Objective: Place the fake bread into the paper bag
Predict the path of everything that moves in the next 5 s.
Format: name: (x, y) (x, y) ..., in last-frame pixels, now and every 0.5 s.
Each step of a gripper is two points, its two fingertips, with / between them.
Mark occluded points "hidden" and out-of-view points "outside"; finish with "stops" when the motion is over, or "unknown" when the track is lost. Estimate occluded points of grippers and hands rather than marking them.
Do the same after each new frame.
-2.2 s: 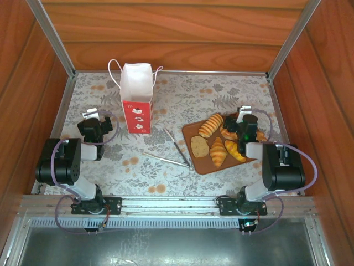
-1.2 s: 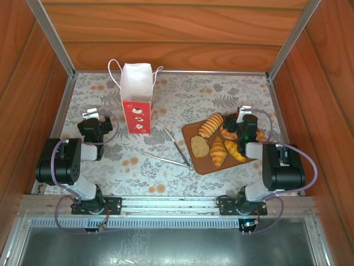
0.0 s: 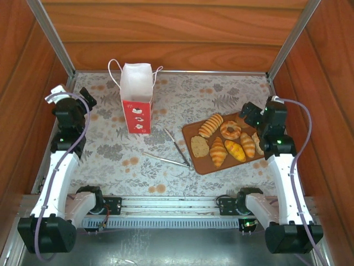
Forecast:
brown tray: (224, 143) (224, 143) (224, 143) (224, 143) (224, 143) (224, 143) (220, 137) (215, 129) (211, 123) (208, 120) (205, 117)
long ridged bread: (211, 125) (211, 125) (211, 125) (211, 125) (211, 125) (211, 125) (206, 123) (200, 119) (194, 117) (191, 116) (189, 115)
round brown bun: (244, 119) (244, 119) (244, 119) (244, 119) (244, 119) (244, 119) (234, 111) (221, 102) (209, 93) (203, 91) (197, 90)
ring-shaped bread: (231, 130) (231, 130) (231, 130) (231, 130) (231, 130) (231, 130) (224, 124) (216, 116) (209, 109) (205, 107) (201, 105)
croissant: (218, 152) (218, 152) (218, 152) (218, 152) (218, 152) (218, 152) (218, 146) (218, 138) (218, 132) (216, 128) (214, 125)
bread slice: (200, 146) (200, 146) (200, 146) (200, 146) (200, 146) (200, 146) (201, 144) (202, 142) (202, 139) (202, 137) (202, 135)
yellow oval bread: (235, 151) (235, 151) (235, 151) (235, 151) (235, 151) (235, 151) (233, 141) (229, 130) (226, 120) (223, 116) (220, 113)
small striped roll: (248, 145) (248, 145) (248, 145) (248, 145) hidden hidden hidden hidden (229, 109) (224, 105) (220, 102)
rectangular pastry: (261, 142) hidden hidden (261, 142) (261, 142) (261, 142) (253, 129) (244, 113) (236, 100) (230, 96) (225, 92)
robot's left gripper: (64, 101)/(84, 89) (71, 106)/(90, 94) (73, 106)/(92, 94) (70, 104)/(90, 92) (70, 104)/(90, 93) (70, 104)/(90, 93) (69, 104)/(89, 93) (67, 103)/(87, 91) (66, 99)/(87, 88) (66, 98)/(87, 87) (67, 92)/(89, 81)
robot's right gripper: (245, 105)/(263, 116) (243, 138)/(253, 155) (235, 162)/(240, 176) (232, 161)/(236, 174) (230, 164)/(234, 176) (231, 166)/(232, 171) (233, 165)/(233, 166) (237, 148)/(237, 148) (235, 132)/(236, 132) (228, 123)/(234, 123) (230, 116)/(246, 118)

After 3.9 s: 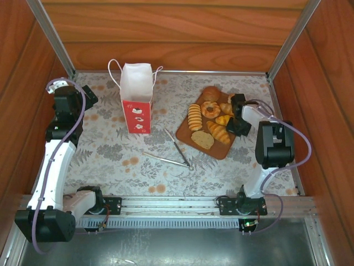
brown tray: (211, 123) (209, 120) (206, 118) stops
round brown bun: (211, 94) (205, 92) (198, 90) stops
ring-shaped bread: (210, 110) (206, 107) (201, 105) stops
croissant: (218, 132) (217, 129) (215, 126) stops
yellow oval bread: (227, 120) (224, 117) (221, 113) stops
small striped roll: (230, 110) (225, 106) (221, 102) stops
rectangular pastry: (237, 101) (231, 97) (226, 93) stops
robot's left gripper: (66, 100)/(87, 88) (66, 98)/(87, 87) (67, 95)/(88, 84) (80, 88)/(99, 78) (104, 90)/(119, 82) (115, 91)/(123, 86) (120, 89)/(120, 89) (117, 88)/(117, 88) stops
robot's right gripper: (236, 135)/(237, 135) (230, 123)/(232, 123) (229, 117)/(244, 119) (226, 116)/(246, 120) (203, 119)/(222, 116) (186, 140)/(200, 127) (180, 159)/(189, 142) (178, 167)/(185, 150) (172, 167)/(182, 151) (171, 163)/(183, 149) (170, 162)/(182, 149)

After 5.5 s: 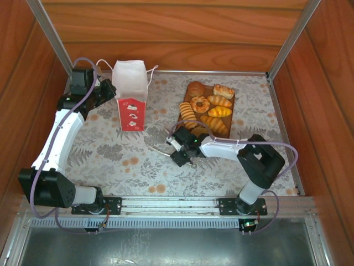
red and white paper bag: (131, 95) (130, 94) (134, 96) (142, 99) (145, 101) (147, 102) (148, 102) (147, 101) stops
metal tongs: (175, 152) (185, 136) (201, 123) (211, 119) (207, 121) (203, 122) (201, 121) (202, 118) (208, 110) (211, 95) (196, 89)
long ridged bread: (188, 115) (188, 115) (188, 115) (188, 115) (188, 115) (188, 115) (188, 115) (189, 112) (195, 98) (197, 75) (178, 66)
robot's left gripper: (115, 88)/(115, 88) (113, 87)/(113, 87) (116, 87)/(116, 87) (129, 91)/(129, 91) (132, 94)/(132, 94) (132, 93)/(132, 93) stops
robot's right gripper: (174, 159)/(183, 150) (183, 145)/(192, 140) (196, 122)/(207, 120) (210, 127)/(222, 124) (205, 131)/(216, 128) (200, 127)/(210, 124) (198, 127)/(207, 123) (199, 126)/(207, 123) (207, 116)/(215, 114) (212, 101)/(221, 99) (195, 94)/(205, 92)

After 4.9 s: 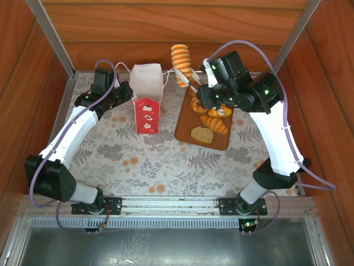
metal tongs: (200, 89) (178, 90) (164, 94) (164, 99) (166, 101) (167, 101) (169, 99) (182, 87) (208, 81) (230, 98) (221, 102)
long ridged bread: (182, 65) (160, 69) (147, 74) (150, 82) (153, 86) hidden hidden hidden hidden hidden hidden
robot's left gripper: (132, 91)/(132, 91) (132, 90)/(132, 90) (132, 88)/(133, 88) (134, 89)/(134, 89) (136, 89)/(136, 89) (134, 90)/(137, 89) (134, 91)/(137, 90) (132, 93)/(140, 88) (129, 92)/(139, 86) (122, 89)/(134, 82) (119, 91)/(132, 83)
robot's right gripper: (198, 95)/(208, 93) (174, 95)/(184, 92) (163, 99)/(172, 96) (164, 103)/(173, 99) (167, 107)/(177, 104) (167, 109)/(179, 105) (167, 106)/(179, 102) (176, 93)/(188, 90) (209, 87)/(222, 86) (229, 108)/(242, 109) (218, 109)/(230, 110)

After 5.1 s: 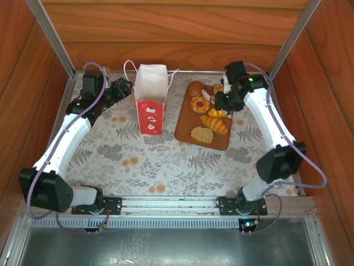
metal tongs: (218, 103) (207, 94) (201, 92) (200, 93) (200, 93) (203, 84) (213, 87) (213, 85) (213, 81) (194, 83) (179, 85)
round brown bun: (196, 89) (196, 89) (196, 89) (196, 89) (196, 88) (197, 77) (207, 76) (205, 69) (201, 62) (177, 63) (161, 68)
robot's left gripper: (119, 91)/(132, 84) (119, 92)/(132, 83) (119, 93)/(133, 84) (120, 93)/(133, 85) (120, 94)/(133, 85) (117, 92)/(131, 84) (125, 85)/(137, 78) (133, 84)/(138, 82) (136, 83)/(138, 82) stops
robot's right gripper: (215, 107)/(227, 108) (203, 97)/(214, 96) (200, 97)/(211, 95) (200, 98)/(210, 96) (200, 98)/(209, 96) (202, 90)/(211, 87) (213, 92)/(223, 90) (218, 104)/(229, 101) (213, 90)/(226, 87) (197, 91)/(208, 87) (174, 92)/(185, 87)

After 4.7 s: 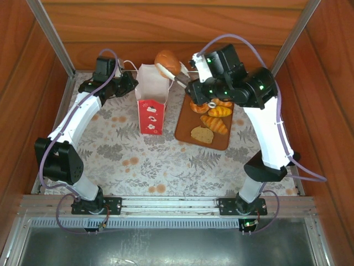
metal tongs: (187, 83) (175, 87) (166, 90) (166, 92) (165, 93) (165, 92) (166, 89) (175, 81) (200, 78) (227, 92) (225, 104)
round brown bun: (168, 64) (158, 70) (151, 76) (154, 80) (154, 81) (153, 86) (150, 98) (149, 103) stops
robot's left gripper: (138, 82)/(138, 82) (138, 83)/(138, 83) (138, 84)/(138, 84) (138, 84)/(138, 84) (138, 84)/(138, 84) (138, 84)/(138, 84) (138, 86)/(138, 86) (137, 86)/(137, 86) (136, 87)/(137, 86) (133, 89)/(139, 84) (125, 87)/(135, 80)
robot's right gripper: (187, 91)/(198, 86) (171, 93)/(181, 89) (165, 96)/(175, 92) (166, 98)/(176, 94) (164, 98)/(175, 94) (163, 99)/(176, 93) (164, 98)/(176, 93) (173, 87)/(186, 82) (196, 83)/(211, 80) (227, 101)/(242, 101) (220, 109)/(233, 109)

